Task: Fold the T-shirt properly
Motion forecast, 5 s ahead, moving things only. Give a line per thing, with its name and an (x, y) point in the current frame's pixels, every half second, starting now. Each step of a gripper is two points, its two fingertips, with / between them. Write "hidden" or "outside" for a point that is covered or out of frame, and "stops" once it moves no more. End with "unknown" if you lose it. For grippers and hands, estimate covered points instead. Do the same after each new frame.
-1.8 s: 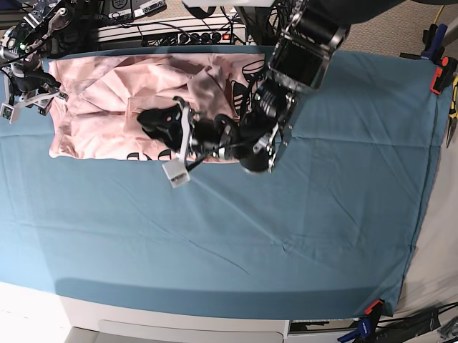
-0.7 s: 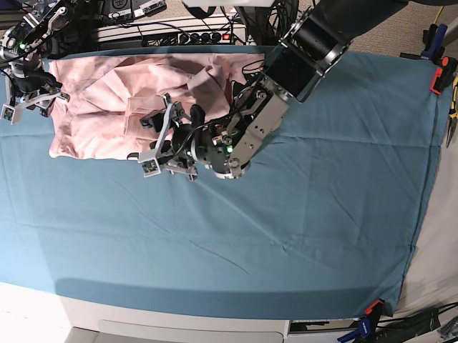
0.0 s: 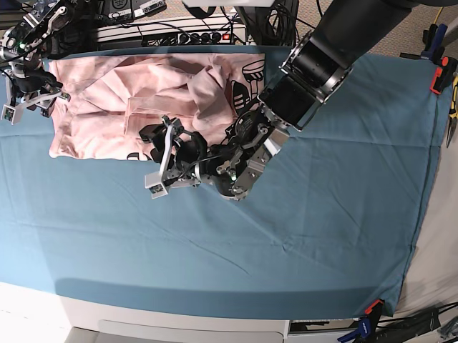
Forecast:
robot's left gripper: (153, 155)/(143, 138) (162, 147)/(152, 132) (159, 137)/(154, 129) (156, 137)/(155, 136) (155, 146)/(154, 145) (159, 159)/(158, 157) (174, 174)/(160, 160) (165, 192)/(162, 187) (235, 182)/(235, 182) (225, 145)/(224, 144) (247, 168)/(246, 168)

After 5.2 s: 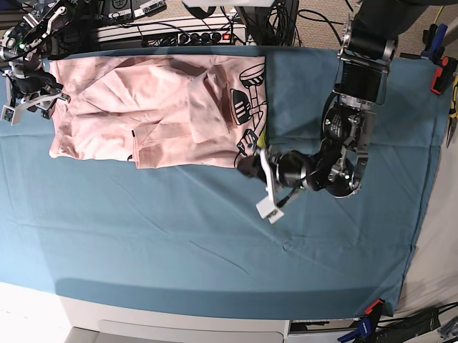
robot's left gripper: (242, 173)/(241, 173) (243, 127)/(242, 127) (233, 130)/(232, 130) (214, 121)/(213, 121) (173, 95)/(173, 95) (153, 91)/(153, 90) (156, 96)/(155, 96) (137, 74)/(137, 73) (164, 125)/(164, 125) (199, 130)/(198, 130) (190, 116)/(190, 116)

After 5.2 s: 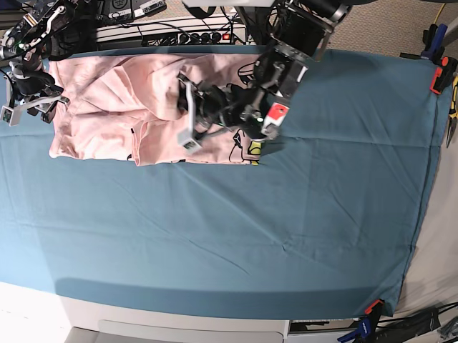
robot's left gripper: (177, 105)/(177, 104) (158, 94)/(158, 93) (145, 87)/(145, 87) (168, 132)/(168, 132) (213, 157)/(207, 145) (218, 161)/(210, 148) stops
robot's right gripper: (55, 115)/(42, 109) (55, 115)/(42, 109) (55, 115)/(42, 109) (28, 118)/(12, 113) (34, 128)/(20, 120) (49, 112)/(40, 104) (61, 119)/(49, 112) (76, 124)/(67, 118) (77, 123)/(68, 118) (78, 116)/(71, 110) (99, 109)/(93, 106)

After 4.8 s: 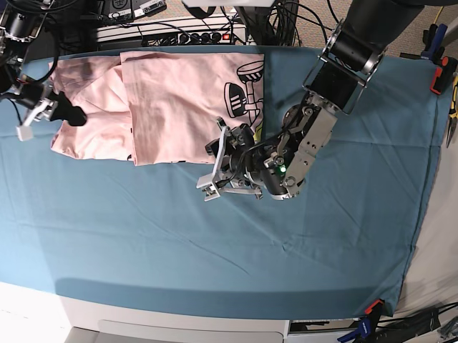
pink printed T-shirt: (160, 108) (160, 108) (170, 109) (180, 109) (189, 110) (197, 109) (199, 110) (199, 110) (200, 110) stops
robot's left gripper: (216, 163)/(208, 149) (216, 163)/(208, 149) (245, 204)/(234, 193) (317, 210)/(306, 201) (319, 209)/(308, 200) (319, 207)/(308, 198) (319, 207)/(308, 198) (319, 207)/(308, 198) (319, 205)/(308, 196) (319, 205)/(308, 196) (316, 184)/(305, 175)
robot's right gripper: (89, 112)/(81, 107) (97, 105)/(93, 103) (78, 110)/(77, 109) (120, 117)/(118, 118) (189, 103)/(188, 105) (209, 95)/(206, 97) (213, 112)/(211, 114) (220, 109)/(214, 113) (227, 109)/(221, 114) (232, 125)/(227, 130) (138, 145)/(133, 147)

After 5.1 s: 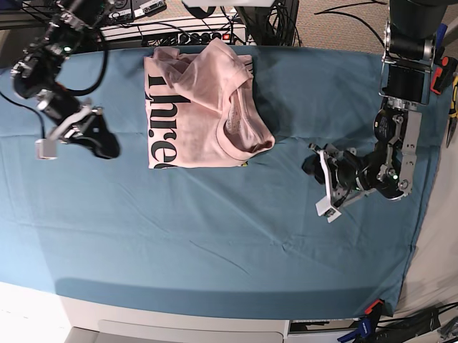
robot's left gripper: (313, 178)/(303, 170) (288, 131)/(280, 120) (266, 67)/(260, 52) (246, 75)/(239, 58) (209, 56)/(205, 39) (208, 53)/(204, 36) (213, 46)/(208, 29) (219, 45)/(216, 28) (229, 39)/(229, 23) (231, 50)/(231, 33) (227, 59)/(227, 43)
robot's right gripper: (121, 147)/(115, 148) (96, 145)/(89, 146) (96, 146)/(89, 147) stops

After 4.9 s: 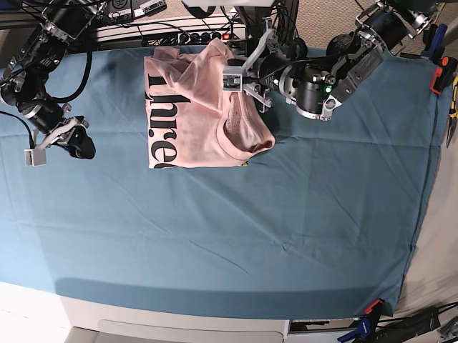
robot's left gripper: (228, 60)/(228, 43) (213, 64)/(213, 44) (217, 65)/(217, 42) (213, 55)/(213, 54) (228, 65)/(228, 64) (241, 77)/(241, 61) (244, 91)/(243, 73) (238, 85)/(236, 67) (234, 73)/(233, 60) (248, 79)/(248, 78) (261, 86)/(261, 85)

